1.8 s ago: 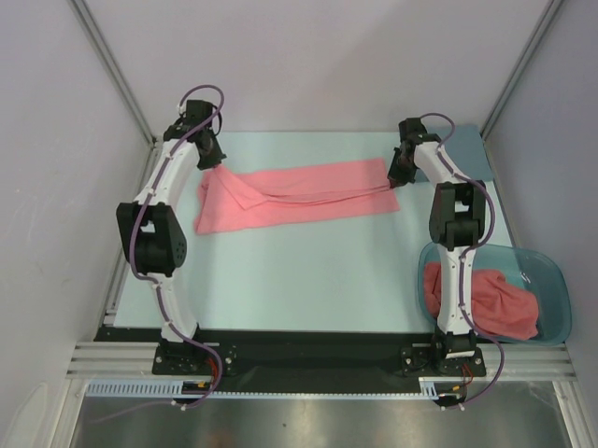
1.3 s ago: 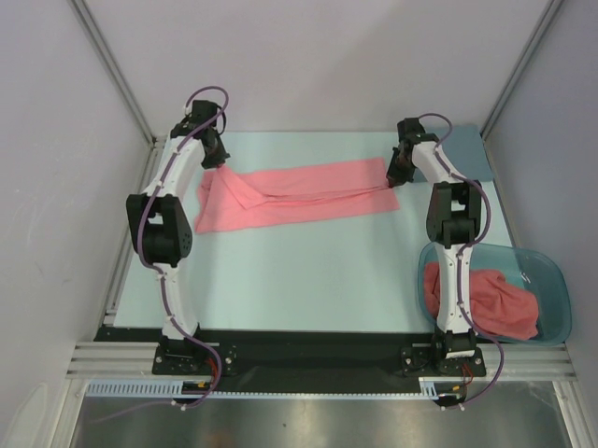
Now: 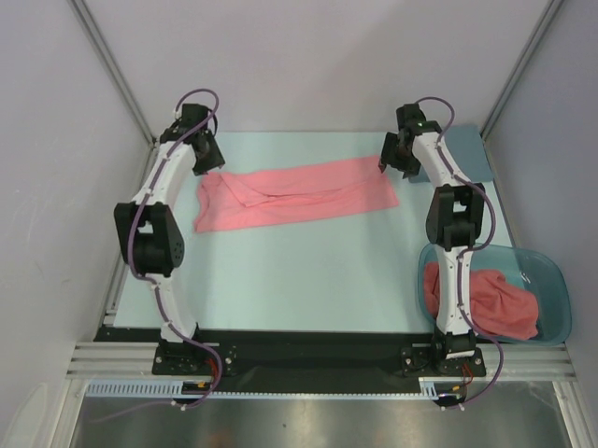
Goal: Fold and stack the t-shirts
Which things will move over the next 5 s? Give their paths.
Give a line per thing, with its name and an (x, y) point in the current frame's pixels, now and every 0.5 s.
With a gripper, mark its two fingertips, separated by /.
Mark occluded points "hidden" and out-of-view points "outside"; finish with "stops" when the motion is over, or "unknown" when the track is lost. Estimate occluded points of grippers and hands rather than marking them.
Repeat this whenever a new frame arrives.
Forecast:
robot's left gripper: (208, 171)/(219, 166) (218, 220)/(225, 216) (222, 213)/(226, 210) (235, 207)/(243, 201) (246, 209)/(251, 204) (254, 190)/(254, 190) (266, 174)/(266, 174) (271, 161)/(277, 157) (207, 189)/(216, 182) (198, 217)/(207, 210) (199, 222)/(205, 217)
robot's right gripper: (383, 172)/(403, 177) (378, 194)/(391, 196) (375, 192)/(388, 193) (370, 198)/(384, 199) (372, 199)/(386, 201) (374, 205)/(389, 207) (375, 209)/(389, 211) (374, 211)/(388, 212) (370, 211)/(384, 212) stops

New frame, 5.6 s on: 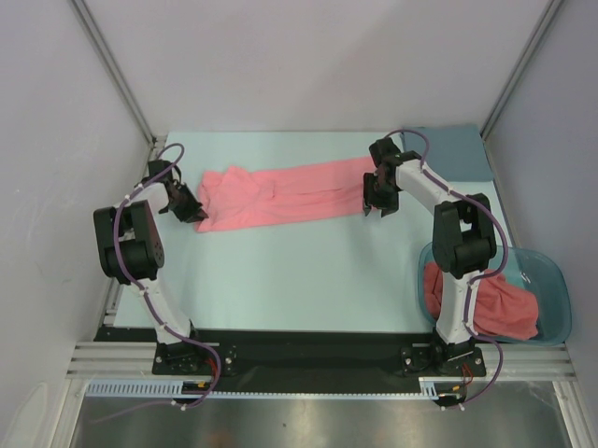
pink t-shirt: (292, 194) (292, 194) (292, 195) (292, 195) (292, 195) (292, 195) (292, 195) (292, 195) (293, 196) (292, 208) (284, 234)
robot's left gripper: (205, 218)/(206, 217) (200, 220)/(200, 220) (200, 226)/(200, 226) (199, 224)/(199, 224) (200, 219)/(200, 219) (189, 218)/(198, 210) (222, 218)/(224, 216) (223, 221)/(225, 220) (222, 218)/(224, 216) (222, 210)/(226, 208) (221, 201)/(227, 199)
robot's right gripper: (367, 214)/(381, 215) (364, 215)/(378, 216) (362, 216)/(376, 217) (361, 216)/(376, 217) (361, 216)/(376, 217) (361, 216)/(376, 217) (355, 185)/(371, 186) (353, 172)/(372, 172) (358, 179)/(376, 179) (358, 217)/(376, 218) (335, 277)/(355, 275)

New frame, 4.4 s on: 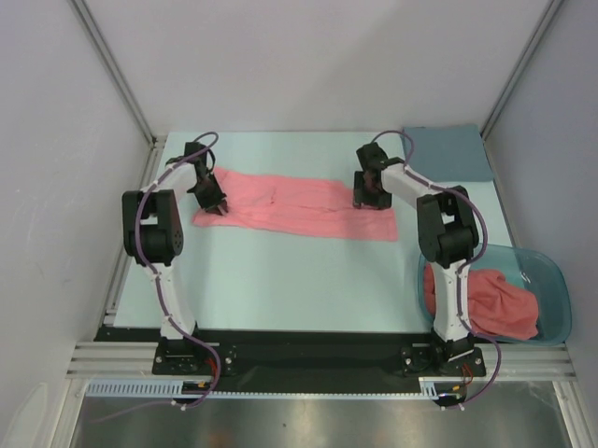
pink t-shirt: (293, 204) (284, 233) (284, 238) (286, 239) (287, 239) (292, 234) (289, 231) stops
robot's left gripper: (221, 213)/(225, 211) (222, 201)/(228, 199) (220, 191)/(228, 188) (245, 206)/(249, 204) (248, 206)/(255, 203) (263, 191)/(271, 187) (271, 175)/(280, 171) (256, 164)/(269, 160) (267, 168)/(273, 166) (280, 173)/(286, 171) (261, 167)/(275, 161)
robot's right gripper: (360, 210)/(378, 210) (334, 274)/(354, 272) (347, 255)/(366, 252) (351, 253)/(356, 252) (350, 259)/(361, 257) (356, 263)/(367, 264) (325, 297)/(337, 297) (337, 290)/(352, 288) (332, 273)/(343, 271) (325, 283)/(333, 281) (337, 279)/(350, 276)

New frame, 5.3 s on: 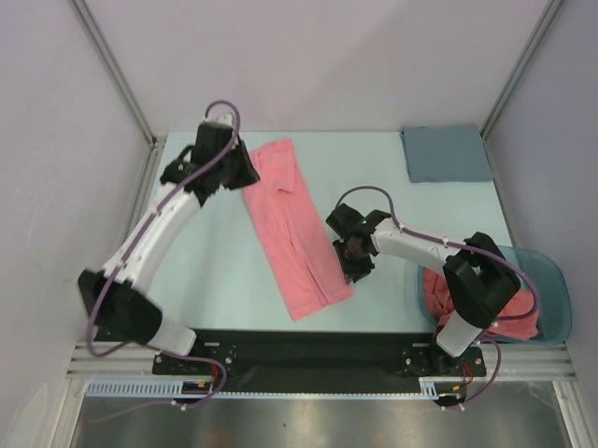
robot's left gripper: (255, 179)/(259, 178) (285, 279)/(285, 279) (301, 291)/(301, 291) (300, 305)/(300, 305) (291, 312)/(291, 312) (276, 320)/(276, 320) (267, 323)/(267, 323) (262, 326)/(271, 323) (264, 338)/(275, 329) (266, 335)/(273, 330) (273, 330)/(273, 330)
robot's right gripper: (347, 281)/(353, 280) (345, 286)/(345, 286) (347, 288)/(347, 288) (346, 288)/(346, 288) (339, 299)/(339, 299) (336, 306)/(336, 306) (338, 312)/(338, 312) (339, 291)/(353, 288) (342, 303)/(357, 301) stops

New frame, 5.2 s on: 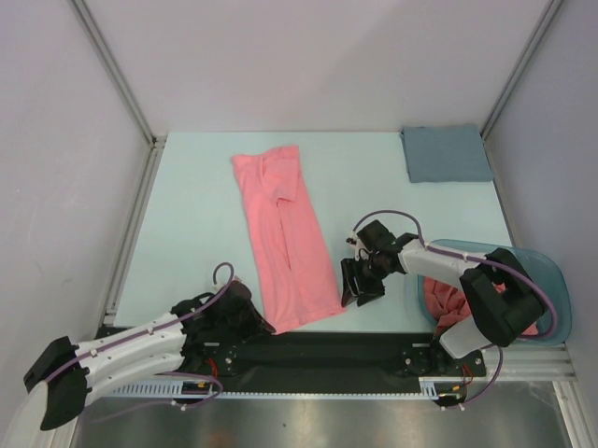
pink t-shirt: (285, 239) (285, 239) (285, 239) (285, 240) (284, 234) (282, 219) (281, 210) stops
robot's left gripper: (273, 330)/(273, 330) (271, 328)/(271, 328) (271, 328)/(271, 328) (268, 323)/(268, 323) (266, 316)/(266, 316) (251, 268)/(251, 268) (258, 230)/(258, 230) (253, 224)/(253, 224) (253, 227)/(253, 227) (249, 218)/(253, 216) (240, 210)/(246, 207)
robot's right gripper: (343, 304)/(357, 304) (338, 306)/(349, 307) (339, 308)/(343, 308) (340, 312)/(340, 312) (336, 307)/(336, 307) (316, 236)/(316, 236) (312, 214)/(312, 214) (311, 212)/(311, 212) (311, 207)/(312, 207) (309, 199)/(313, 201) (315, 186)/(323, 190)

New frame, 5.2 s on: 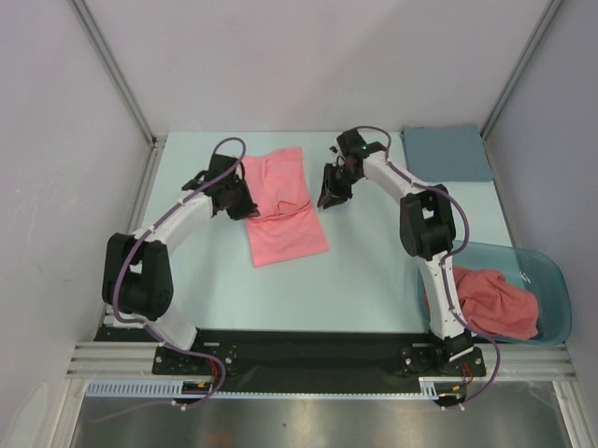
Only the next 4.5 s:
robot's left gripper: (258, 214)/(258, 214) (270, 224)/(270, 224) (263, 221)/(263, 221) (250, 201)/(250, 201) (249, 212)/(249, 212) (247, 214)/(247, 214) (231, 218)/(242, 212) (245, 281)/(257, 270) (249, 272)/(260, 260) (251, 267)/(260, 257)
robot's right gripper: (319, 206)/(323, 208) (309, 210)/(312, 210) (306, 205)/(309, 205) (307, 193)/(310, 193) (305, 202)/(311, 203) (312, 200)/(317, 201) (329, 217)/(344, 219) (327, 242)/(343, 247) (327, 242)/(339, 247) (324, 244)/(334, 248)

